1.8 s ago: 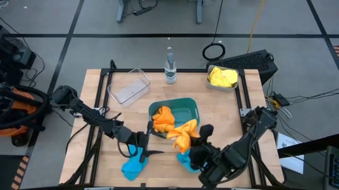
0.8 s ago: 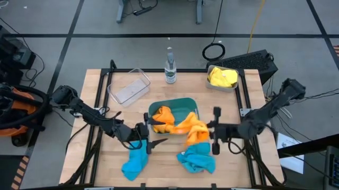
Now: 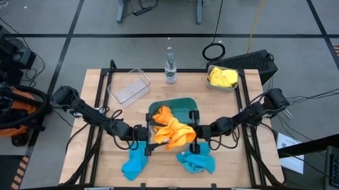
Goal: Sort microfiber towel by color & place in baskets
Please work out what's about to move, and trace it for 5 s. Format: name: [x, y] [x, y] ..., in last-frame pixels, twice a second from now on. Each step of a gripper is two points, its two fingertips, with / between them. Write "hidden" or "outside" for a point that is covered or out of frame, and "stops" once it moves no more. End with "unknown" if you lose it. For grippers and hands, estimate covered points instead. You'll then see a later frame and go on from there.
orange microfiber towel: [176, 134] [176, 131] [176, 129] [175, 136] [172, 140] [172, 141] [173, 143] [172, 144] [171, 140] [173, 134] [177, 125]
robot's left gripper: [168, 126]/[168, 143] [171, 127]/[171, 136] [171, 131]/[171, 131] [170, 138]/[170, 138] [172, 135]/[171, 135] [171, 137]/[171, 138] [170, 140]/[169, 141] [170, 140]/[170, 141] [170, 139]/[170, 140] [171, 139]/[169, 144] [165, 125]/[164, 138]
robot's right gripper: [177, 133]/[177, 132] [172, 128]/[172, 127] [174, 129]/[177, 121] [180, 142]/[183, 128] [173, 144]/[173, 143] [176, 146]/[176, 142] [175, 151]/[176, 138] [175, 154]/[175, 139] [171, 146]/[172, 131] [170, 138]/[170, 135] [179, 123]/[179, 123]

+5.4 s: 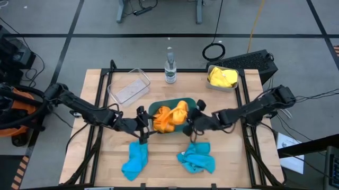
blue microfiber towel: [136, 160] [136, 160] [136, 160] [136, 160] [136, 160] [136, 160] [136, 159] [141, 155] [143, 148] [140, 132] [136, 112]
robot's left gripper: [157, 118]/[158, 131] [155, 124]/[155, 138] [152, 127]/[152, 140] [148, 131]/[148, 144] [148, 135]/[148, 147] [144, 142]/[143, 155] [137, 154]/[134, 167] [141, 149]/[141, 160] [143, 148]/[143, 149] [138, 132]/[138, 134] [120, 93]/[121, 94]
robot's right gripper: [181, 113]/[181, 113] [182, 114]/[184, 110] [183, 120]/[188, 112] [189, 121]/[194, 113] [182, 118]/[182, 118] [182, 115]/[182, 115] [179, 123]/[180, 123] [176, 124]/[176, 124] [176, 127]/[176, 126] [176, 131]/[176, 131] [176, 131]/[177, 131]

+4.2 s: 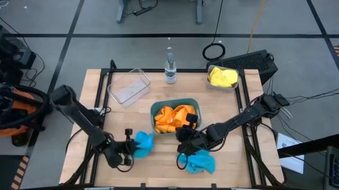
blue microfiber towel: [142, 145] [138, 124] [134, 104] [130, 84] [132, 82] [135, 86] stops
robot's left gripper: [143, 145]/[143, 147] [130, 110]/[131, 112] [117, 87]/[117, 88] [128, 82]/[129, 83] [131, 81]/[132, 82] [134, 85]/[135, 86] [130, 78]/[132, 80] [133, 78]/[136, 81] [132, 76]/[138, 82] [142, 96]/[143, 104] [145, 118]/[144, 128]
robot's right gripper: [176, 128]/[176, 128] [176, 131]/[176, 131] [176, 131]/[176, 130] [176, 128]/[176, 128] [177, 129]/[177, 128] [178, 128]/[179, 128] [178, 128]/[178, 128] [178, 128]/[178, 128] [179, 131]/[179, 131] [186, 152]/[187, 150] [192, 171]/[195, 159]

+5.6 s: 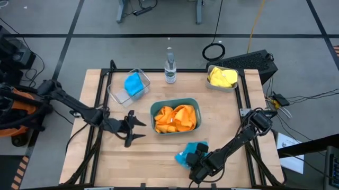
blue microfiber towel with tag: [193, 156] [184, 160] [175, 142] [165, 123] [158, 122] [152, 126] [151, 129] [154, 131] [154, 128] [147, 108] [131, 84]
robot's left gripper: [146, 125]/[145, 135] [149, 142]/[145, 153] [151, 141]/[147, 152] [152, 135]/[151, 146] [147, 144]/[144, 156] [152, 137]/[154, 147] [152, 122]/[157, 132] [154, 121]/[157, 128] [155, 129]/[155, 130] [145, 102]/[145, 103] [126, 81]/[126, 82]
robot's right gripper: [191, 166]/[193, 158] [186, 166]/[186, 164] [173, 152]/[173, 150] [163, 126]/[163, 125] [163, 127]/[163, 126] [153, 128]/[153, 127] [153, 133]/[153, 132] [153, 136]/[153, 132] [160, 136]/[161, 125] [171, 136]/[173, 125] [173, 137]/[175, 127]

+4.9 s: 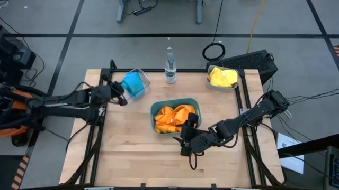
blue microfiber towel with tag: [131, 83] [129, 85] [127, 86] [125, 85] [124, 85] [126, 88] stops

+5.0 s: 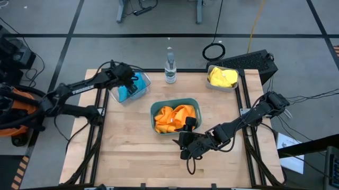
robot's left gripper: [129, 77]/[132, 81] [131, 83]/[132, 84] [127, 77]/[128, 78] [128, 73]/[130, 74] [131, 80]/[132, 81] [130, 78]/[131, 79] [131, 81]/[132, 82] [133, 96]/[133, 97] [136, 106]/[136, 106] [138, 110]/[138, 110] [138, 112]/[138, 112]
robot's right gripper: [173, 139]/[174, 130] [173, 139]/[174, 130] [173, 139]/[174, 130] [173, 139]/[174, 130] [173, 139]/[174, 130] [173, 139]/[174, 130] [173, 139]/[174, 130] [178, 131]/[178, 131] [187, 122]/[187, 122] [196, 118]/[196, 118] [203, 120]/[203, 120]

